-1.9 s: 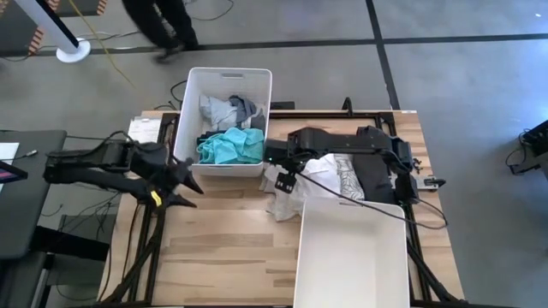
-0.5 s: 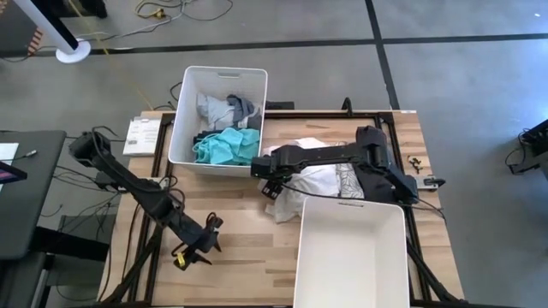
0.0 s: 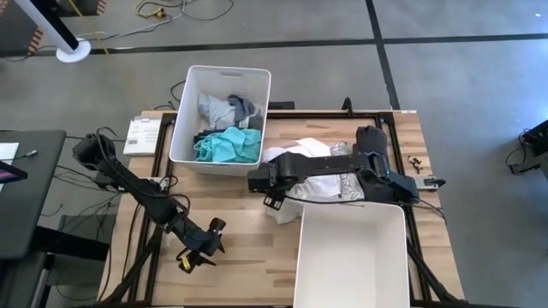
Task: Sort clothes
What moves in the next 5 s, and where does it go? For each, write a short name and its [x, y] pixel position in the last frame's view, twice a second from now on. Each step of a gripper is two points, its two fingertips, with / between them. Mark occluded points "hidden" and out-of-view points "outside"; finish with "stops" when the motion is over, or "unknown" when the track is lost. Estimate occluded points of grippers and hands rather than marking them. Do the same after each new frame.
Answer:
white garment: [301, 178] [301, 179] [300, 178] [299, 178] [298, 179] [293, 182] [289, 185] [287, 188] [285, 192] [282, 191] [280, 192]
robot's left gripper: [224, 254]/[215, 265] [226, 252]/[218, 264] [226, 251]/[219, 262] [226, 251]/[219, 263] [228, 251]/[220, 263] [230, 248]/[223, 260] stops
robot's right gripper: [279, 191]/[287, 175] [282, 172]/[292, 156] [299, 176]/[307, 162] [296, 188]/[304, 175] [300, 185]/[300, 184] [291, 178]/[291, 178] [286, 174]/[286, 174] [277, 199]/[278, 193] [275, 219]/[279, 198] [271, 208]/[274, 196] [273, 208]/[273, 207]

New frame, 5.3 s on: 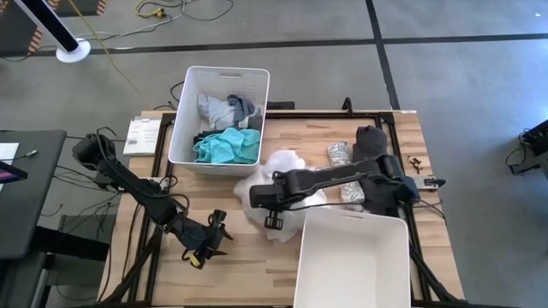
white garment: [280, 194] [276, 197] [273, 200] [274, 200] [273, 201] [270, 201] [267, 202] [256, 205] [245, 208] [248, 200] [263, 192]
robot's left gripper: [233, 242]/[227, 254] [239, 223]/[237, 237] [238, 222]/[235, 237] [241, 212]/[238, 229] [253, 207]/[254, 225] [255, 212]/[255, 213] [252, 210]/[252, 211] [250, 220]/[250, 220] [252, 226]/[252, 226] [251, 226]/[251, 227] [261, 219]/[261, 219]
robot's right gripper: [270, 207]/[271, 206] [269, 201]/[269, 201] [272, 214]/[272, 213] [272, 219]/[272, 218] [268, 217]/[268, 216] [268, 218]/[268, 215] [263, 226]/[263, 212] [252, 223]/[253, 203] [244, 217]/[244, 202] [246, 204]/[246, 202] [268, 194]/[268, 191]

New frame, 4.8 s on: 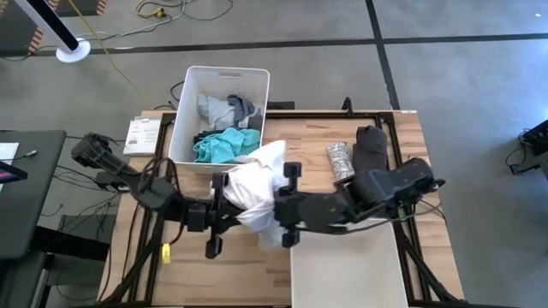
white garment: [258, 192] [272, 192] [286, 192] [299, 194] [307, 203] [314, 213] [316, 220] [311, 222] [305, 224] stops
white plastic basket: [347, 271] [346, 271] [346, 271] [346, 271] [346, 271] [346, 271] [345, 271] [341, 269] [338, 268] [338, 265] [341, 261]
robot's left gripper: [253, 221]/[253, 222] [282, 230]/[282, 230] [307, 245]/[307, 245] [278, 203]/[278, 204] [277, 207]/[277, 208] [294, 234]/[294, 234] [309, 275]/[308, 275] [303, 281]/[303, 282] [296, 274]/[289, 279] [297, 267]/[280, 281] [275, 270]/[255, 287]
robot's right gripper: [259, 200]/[259, 197] [284, 194]/[284, 190] [323, 217]/[322, 214] [306, 184]/[307, 181] [296, 183]/[297, 180] [321, 207]/[321, 203] [342, 246]/[342, 242] [335, 263]/[334, 260] [320, 256]/[320, 253] [325, 248]/[326, 245] [325, 242]/[326, 240]

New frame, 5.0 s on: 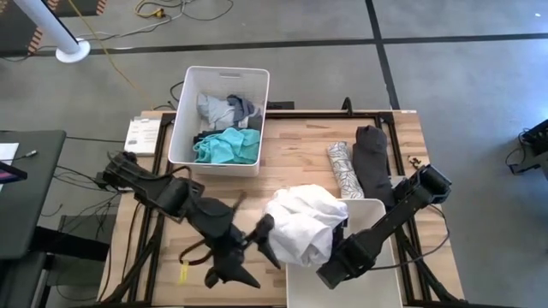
white garment: [303, 224] [303, 224] [302, 223] [301, 222] [301, 222] [303, 221] [304, 219] [299, 220] [296, 221] [297, 227] [303, 238]
white plastic basket: [341, 261] [341, 261] [341, 260] [341, 260] [341, 260] [342, 259] [342, 257] [337, 254] [331, 248] [327, 245] [327, 245]
robot's left gripper: [275, 270]/[255, 287] [263, 240]/[251, 258] [257, 218]/[252, 236] [250, 209]/[248, 228] [262, 212]/[262, 231] [273, 207]/[273, 232] [279, 218]/[279, 220] [287, 222]/[287, 224] [288, 232]/[288, 234] [288, 232]/[288, 234] [290, 228]/[285, 239]
robot's right gripper: [325, 242]/[326, 240] [325, 243]/[326, 240] [325, 243]/[326, 240] [324, 243]/[325, 240] [321, 243]/[321, 241] [318, 243]/[319, 240] [317, 243]/[318, 241] [301, 245]/[302, 242] [290, 242]/[291, 237] [320, 262]/[319, 244] [337, 265]/[336, 248]

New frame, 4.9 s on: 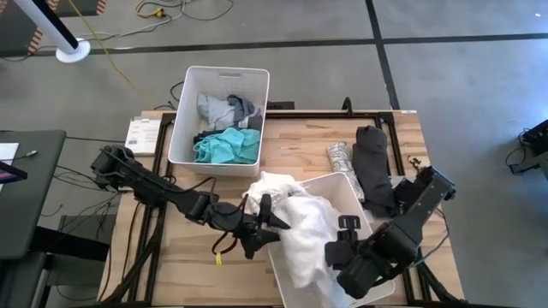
white garment: [302, 237] [304, 241] [307, 243] [309, 244] [309, 244] [309, 245] [310, 246] [312, 248] [312, 250] [307, 249] [303, 248]
white plastic basket: [327, 245] [327, 245] [326, 245] [326, 245] [326, 245] [327, 245] [327, 245] [327, 245] [325, 244] [319, 241] [313, 238]
robot's left gripper: [289, 229]/[286, 238] [290, 227]/[284, 241] [260, 217]/[254, 233] [245, 214]/[239, 230] [243, 214]/[238, 230] [243, 217]/[237, 232] [243, 216]/[237, 232] [242, 216]/[236, 231] [242, 216]/[236, 232] [243, 218]/[237, 233] [250, 227]/[243, 243]
robot's right gripper: [335, 263]/[334, 246] [336, 260]/[335, 243] [306, 231]/[308, 215] [282, 210]/[284, 194] [268, 205]/[269, 191] [270, 198]/[270, 196] [271, 200]/[271, 200] [303, 214]/[303, 214] [317, 243]/[317, 243] [313, 246]/[313, 246] [296, 246]/[295, 240]

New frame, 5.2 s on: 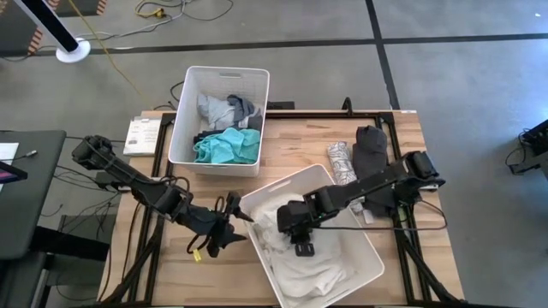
white garment: [301, 247] [296, 238] [292, 228] [287, 229] [276, 240] [270, 241] stops
white plastic basket: [311, 237] [305, 228] [298, 220] [293, 224] [283, 234] [278, 236] [275, 237] stops
robot's left gripper: [253, 223]/[246, 239] [251, 225]/[245, 234] [243, 227]/[243, 227] [234, 238]/[234, 239] [222, 247]/[221, 247] [214, 243]/[213, 244] [208, 245]/[206, 247] [204, 237]/[199, 244] [216, 248]/[207, 257] [210, 249]/[200, 259] [211, 242]/[202, 252]
robot's right gripper: [290, 244]/[289, 236] [294, 249]/[292, 240] [319, 254]/[316, 244] [335, 226]/[335, 216] [343, 220]/[343, 210] [350, 208]/[353, 198] [353, 203]/[357, 195] [350, 191]/[357, 183] [342, 186]/[355, 177] [337, 191]/[347, 184] [336, 190]/[338, 189]

